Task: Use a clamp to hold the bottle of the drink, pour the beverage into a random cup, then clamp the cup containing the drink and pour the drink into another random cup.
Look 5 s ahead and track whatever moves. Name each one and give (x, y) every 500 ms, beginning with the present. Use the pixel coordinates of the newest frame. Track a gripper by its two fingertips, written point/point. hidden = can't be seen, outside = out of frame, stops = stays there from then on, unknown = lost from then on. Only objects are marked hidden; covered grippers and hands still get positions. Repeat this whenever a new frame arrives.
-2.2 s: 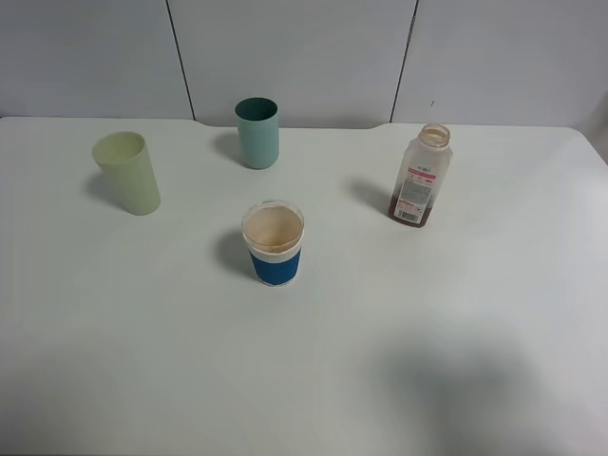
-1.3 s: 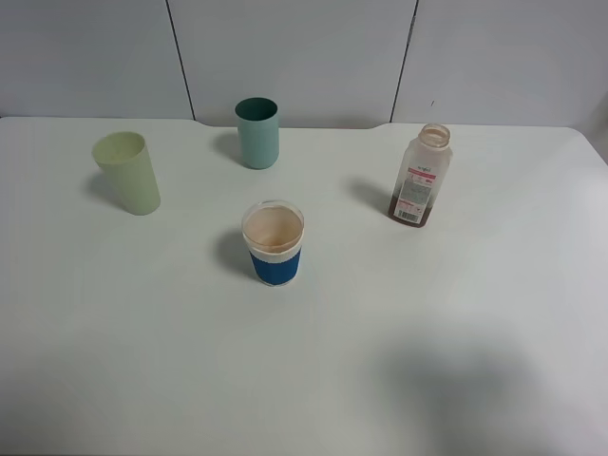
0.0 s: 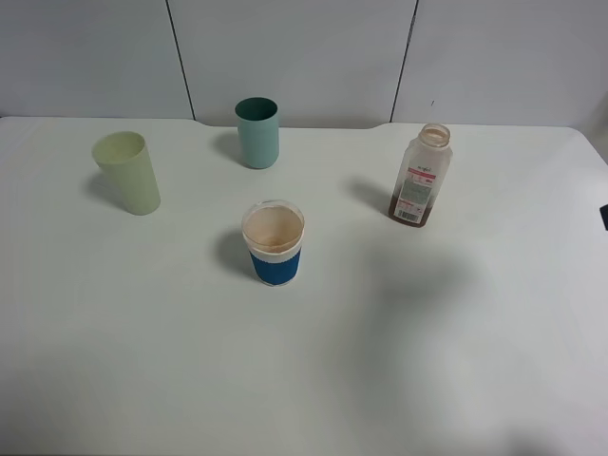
black robot gripper: (600, 209)/(606, 203) outside (579, 194)/(596, 181) (582, 201)/(596, 189) (590, 200)/(605, 188) outside (561, 183)/(570, 173) (495, 187)/(515, 173) (483, 186)/(503, 171) (472, 195)/(493, 179) (439, 208)/(469, 178)

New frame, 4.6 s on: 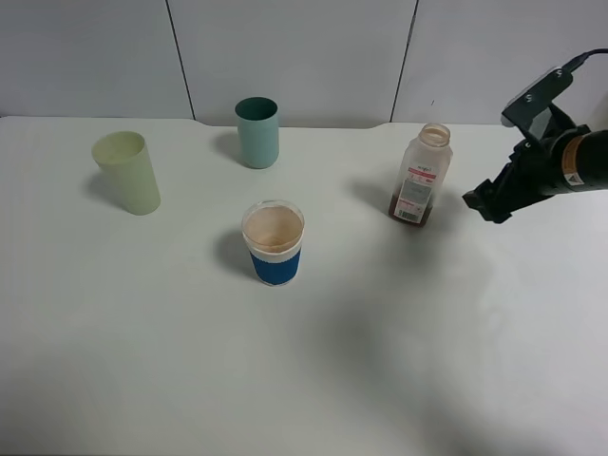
clear plastic drink bottle: (420, 177) (420, 177) (420, 177) (420, 177) (420, 177) (412, 172) (410, 170) (408, 168) (400, 168) (395, 168) (394, 153)
black robot gripper: (464, 198)/(485, 181) (433, 210)/(465, 177) (418, 206)/(454, 165) (407, 213)/(444, 171) (392, 206)/(432, 172) (375, 210)/(418, 175) (376, 200)/(414, 172) (376, 190)/(410, 169) (374, 184)/(403, 168) (371, 182)/(398, 168) (370, 168)/(397, 154)

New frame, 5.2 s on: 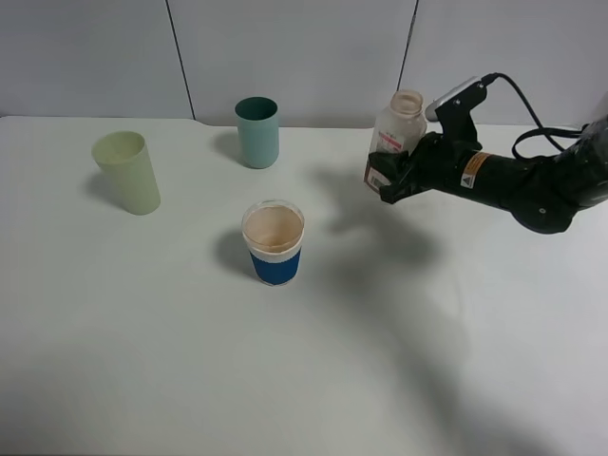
clear plastic drink bottle: (393, 142) (393, 122) (371, 123) (343, 129) (316, 135) (320, 130) (323, 125) (329, 132) (336, 146) stops
black robot gripper: (370, 159)/(396, 144) (367, 140)/(395, 126) (348, 143)/(374, 126) (326, 150)/(350, 130) (303, 157)/(325, 134) (308, 150)/(327, 128) (313, 144)/(329, 122) (321, 147)/(333, 125) (329, 156)/(339, 134) stops

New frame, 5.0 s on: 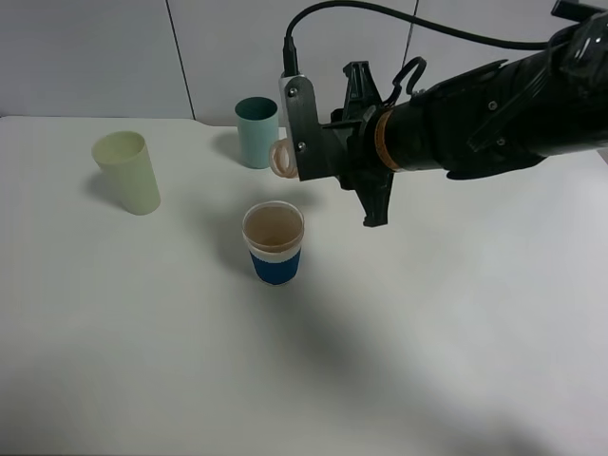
clear plastic drink bottle: (336, 148) (337, 150) (338, 152) (337, 152) (333, 162) (332, 170) (332, 156) (329, 152) stops
black robot gripper: (331, 157)/(340, 137) (331, 158)/(341, 138) (332, 159)/(342, 139) (331, 159)/(341, 139) (326, 169)/(336, 148) (325, 175)/(335, 156) (324, 161)/(335, 142) (322, 156)/(333, 137) (321, 154)/(333, 136) (321, 152)/(333, 135) (322, 149)/(334, 133)

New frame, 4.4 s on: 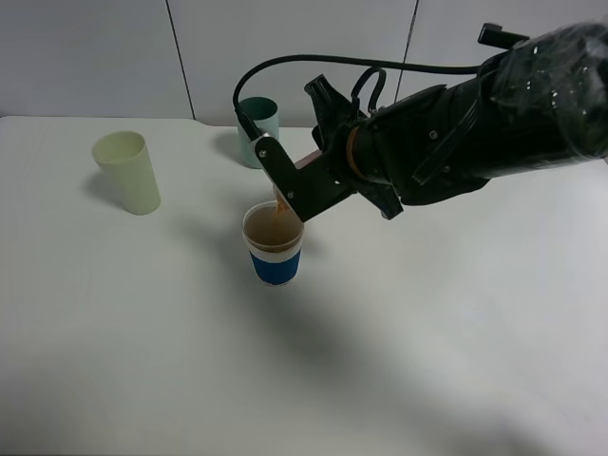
clear plastic drink bottle: (329, 150) (329, 147) (330, 145) (329, 141) (323, 135) (317, 130) (314, 130) (310, 132) (308, 132) (306, 133) (301, 133)
black robot gripper: (321, 153)/(333, 136) (322, 150)/(334, 133) (322, 146)/(335, 131) (322, 142)/(334, 128) (314, 135)/(327, 122) (308, 130)/(322, 118) (306, 129)/(319, 117) (301, 130)/(315, 119) (300, 130)/(314, 118) (298, 131)/(311, 119) (294, 130)/(307, 119)

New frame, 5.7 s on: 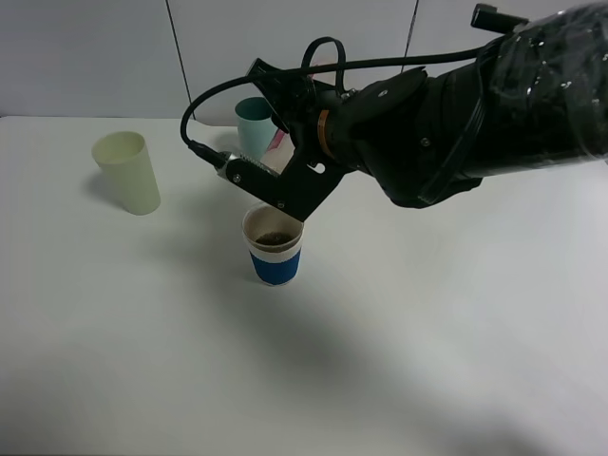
clear plastic drink bottle: (299, 132) (307, 131) (311, 138) (315, 146) (329, 145) (344, 135) (384, 137) (404, 147) (398, 159) (399, 167) (403, 173)
black robot gripper: (292, 129)/(305, 118) (297, 133)/(313, 120) (301, 147)/(318, 130) (300, 164)/(323, 141) (312, 158)/(339, 139) (323, 153)/(354, 134) (358, 152)/(391, 137) (379, 160)/(412, 146) (373, 169)/(406, 156) (373, 176)/(406, 164) (377, 182)/(410, 170)

